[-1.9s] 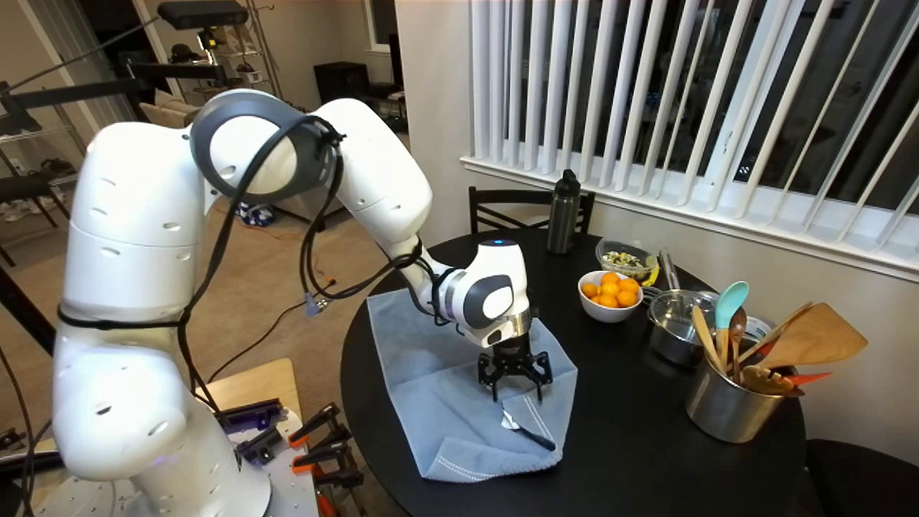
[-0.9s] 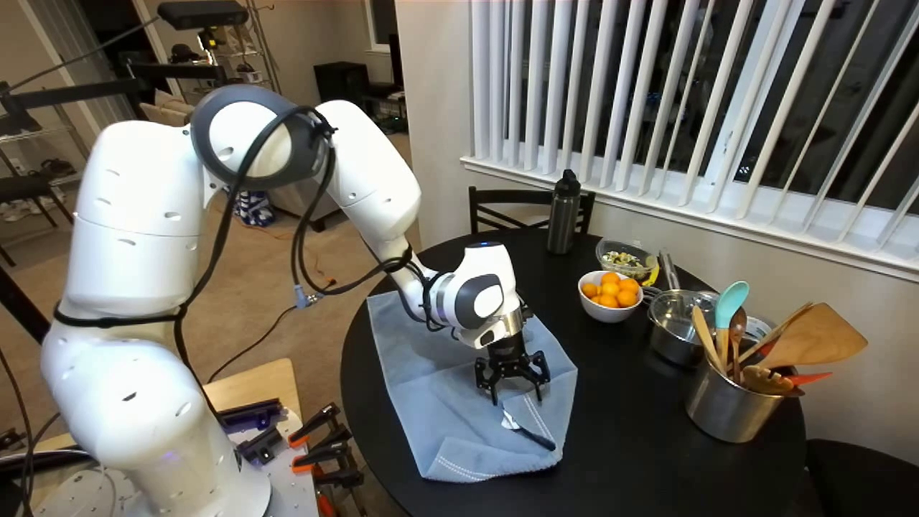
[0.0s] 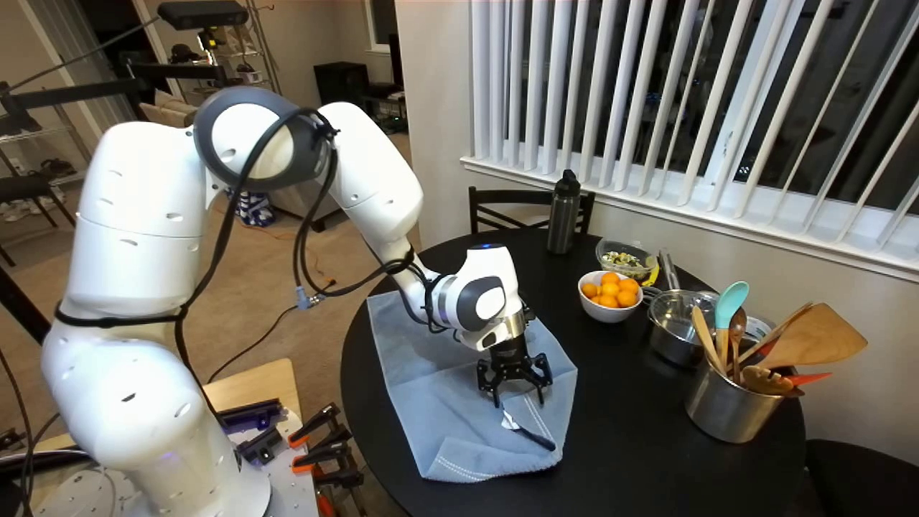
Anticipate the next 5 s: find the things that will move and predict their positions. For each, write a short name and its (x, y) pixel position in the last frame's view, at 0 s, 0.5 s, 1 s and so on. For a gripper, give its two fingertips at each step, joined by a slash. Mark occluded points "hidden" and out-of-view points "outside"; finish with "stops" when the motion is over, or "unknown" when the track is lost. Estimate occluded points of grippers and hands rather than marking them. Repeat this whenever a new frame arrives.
gripper: (500, 405)/(540, 402) (512, 408)/(536, 406) (512, 408)/(540, 406) (520, 412)/(540, 411) (536, 417)/(538, 417) (545, 420)/(547, 419) (566, 404)/(568, 404) (580, 412)/(582, 412) (583, 425)/(584, 425) (583, 433)/(584, 433) (589, 442)/(591, 443)

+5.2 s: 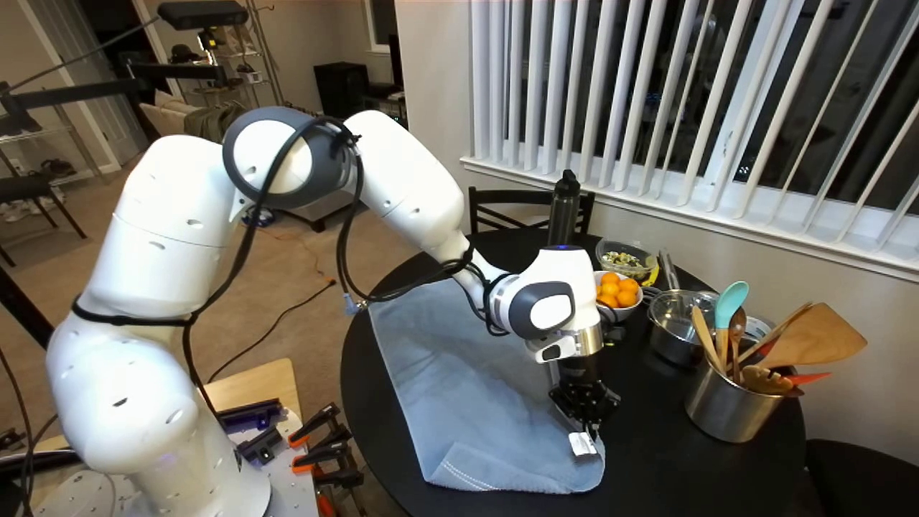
gripper: (591, 440)/(592, 440) (595, 432)/(596, 432) (606, 427)/(607, 427) (594, 415)/(611, 421) (567, 400)/(603, 415) (518, 399)/(549, 429) (479, 418)/(505, 453) (450, 423)/(480, 458) (453, 418)/(478, 454) (472, 413)/(479, 455) (469, 442)/(460, 490)

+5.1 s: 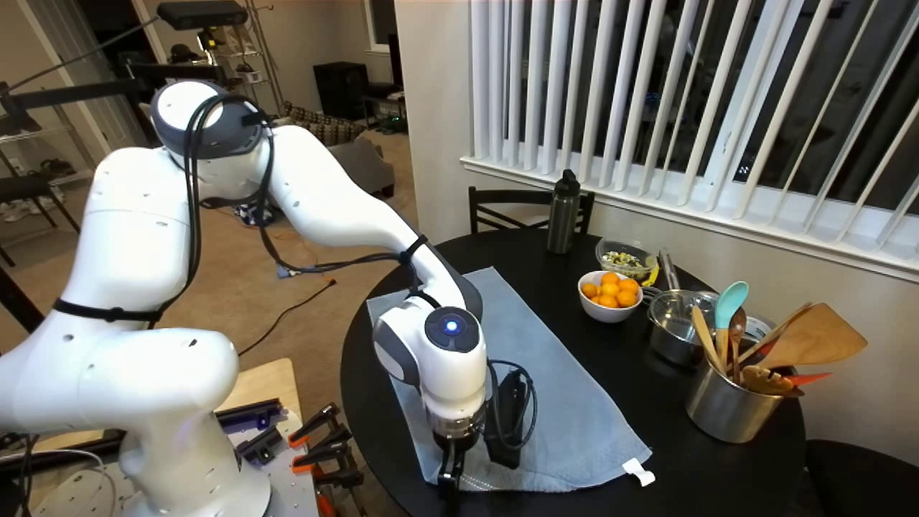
gripper: (463, 446)/(452, 494) (444, 421)/(435, 468) (453, 424)/(444, 468) (456, 445)/(448, 490) (458, 437)/(452, 480) (464, 437)/(459, 480) (464, 448)/(458, 491) (464, 444)/(459, 487) (465, 444)/(461, 487) (470, 459)/(463, 504) (476, 474)/outside

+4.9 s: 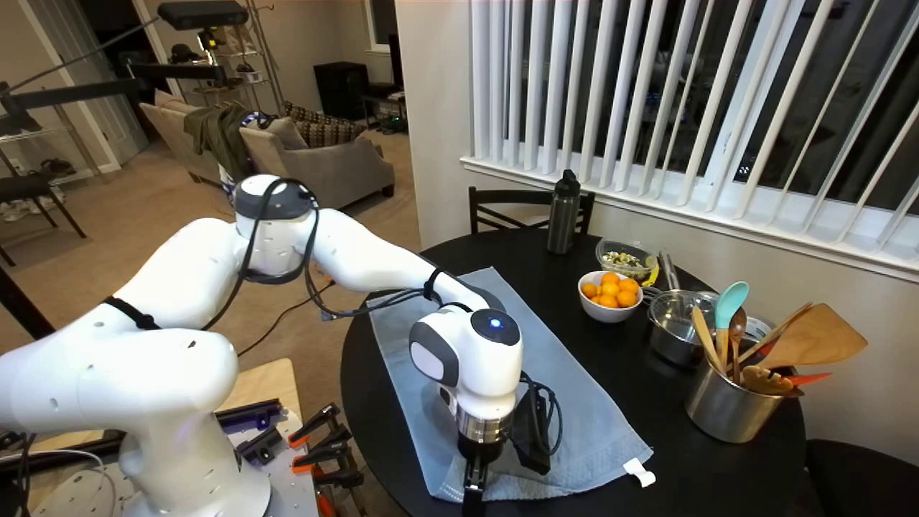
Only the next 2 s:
gripper: (476, 471)/outside (472, 501)/outside (475, 464)/(466, 511) (477, 444)/(468, 492) (477, 414)/(469, 461)

